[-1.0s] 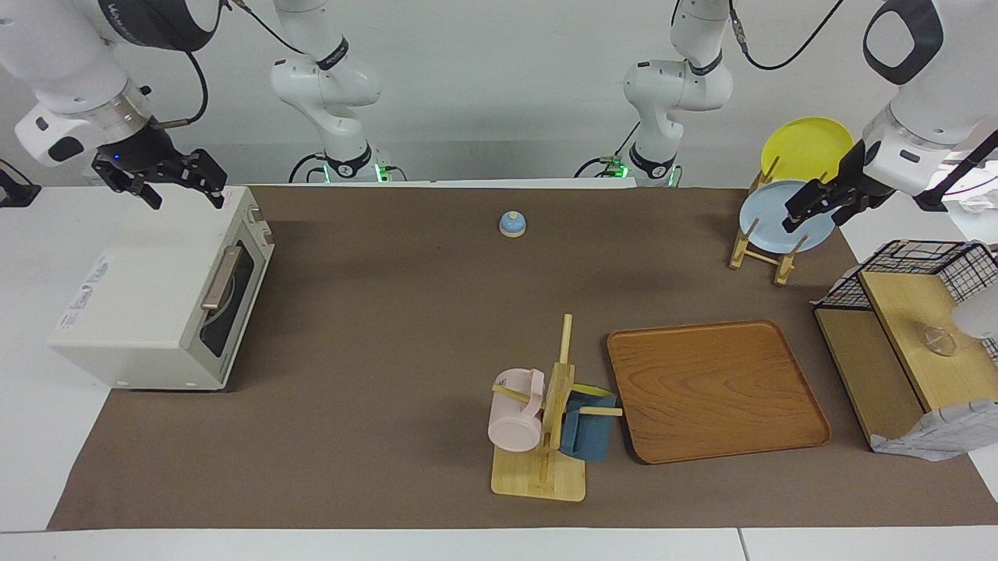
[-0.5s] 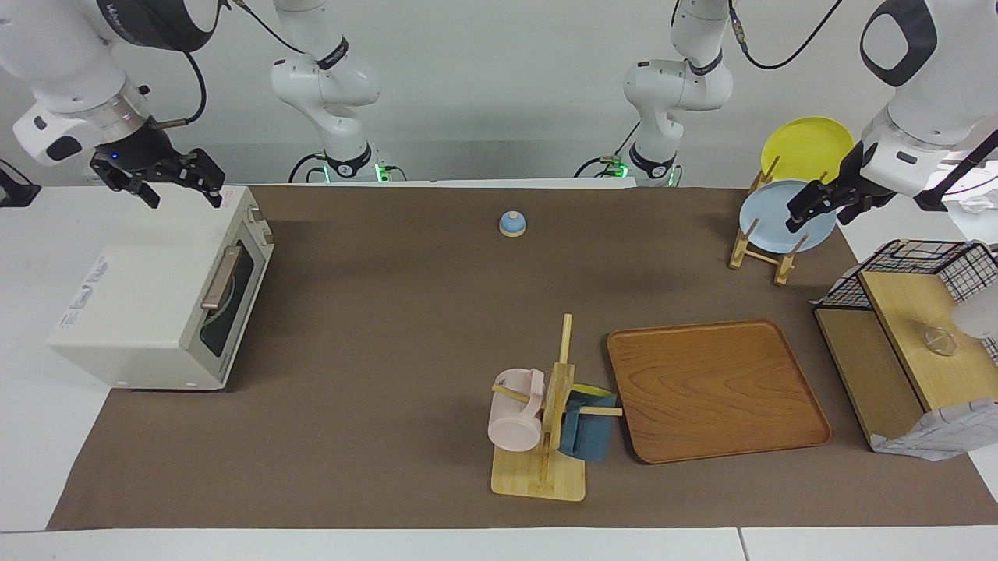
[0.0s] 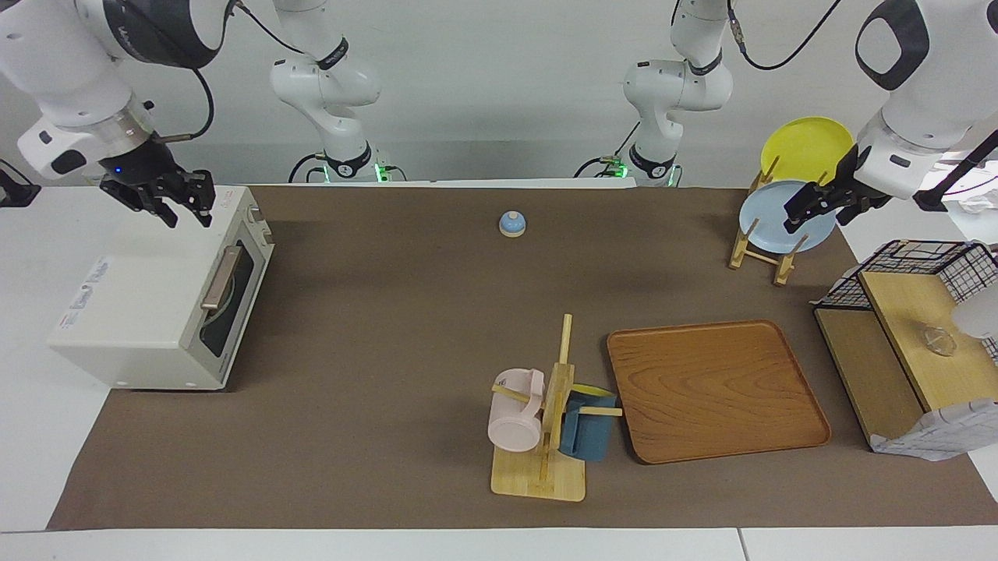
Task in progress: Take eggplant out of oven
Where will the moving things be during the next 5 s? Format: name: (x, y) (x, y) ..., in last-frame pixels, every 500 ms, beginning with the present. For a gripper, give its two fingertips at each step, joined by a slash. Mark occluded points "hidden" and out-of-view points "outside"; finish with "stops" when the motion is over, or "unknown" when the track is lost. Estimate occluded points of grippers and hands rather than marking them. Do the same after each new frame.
oven door with glass window: (235, 293) (235, 293) (244, 299) (273, 317) (282, 323) stops
light green plate: hidden hidden (215, 301) (222, 302) (228, 302) (231, 302) (233, 302) (268, 299) (408, 297) (504, 303) (513, 305)
dark purple eggplant: hidden hidden hidden hidden (246, 291) (246, 291) (247, 291) (281, 287) (417, 285) (514, 292) (524, 296)
robot's left gripper: (793, 228)/(841, 220) (795, 228)/(844, 219) (795, 228)/(844, 219) (795, 228)/(844, 219) (795, 228)/(844, 219) (795, 228)/(844, 219) (795, 228)/(844, 219) (795, 228)/(844, 219) (795, 228)/(844, 219) (795, 228)/(843, 219) (730, 248)/(774, 238)
robot's right gripper: (174, 224)/(207, 224) (219, 280)/(219, 280) (225, 286)/(225, 286) (314, 335)/(314, 335) (311, 342)/(333, 342) (270, 293)/(297, 295) (268, 295)/(289, 295) (311, 293)/(312, 293) (460, 285)/(461, 285) (551, 306)/(553, 307) (496, 311)/(520, 317)

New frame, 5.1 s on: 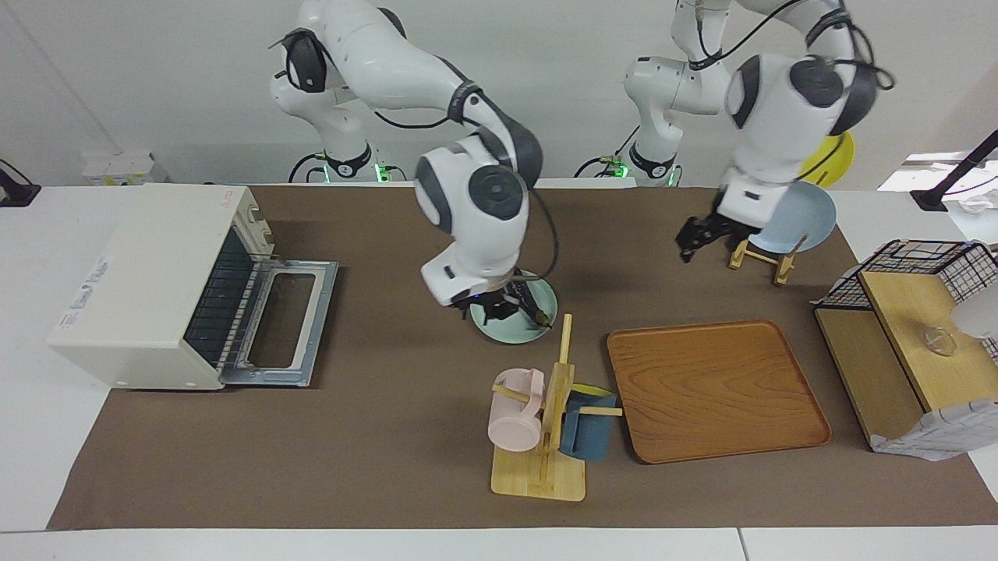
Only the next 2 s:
oven door with glass window: (282, 323) (282, 323) (276, 319) (253, 305) (235, 293)
dark purple eggplant: (524, 296) (524, 296) (523, 297) (588, 327) (666, 363)
robot's left gripper: (685, 261)/(726, 250) (509, 282)/(543, 267) (506, 299)/(524, 292) (542, 315)/(558, 309) (695, 371)/(714, 367)
robot's right gripper: (459, 319)/(478, 324) (352, 327)/(354, 328) (324, 322)/(325, 322) (237, 278)/(254, 278) (168, 225)/(227, 225)

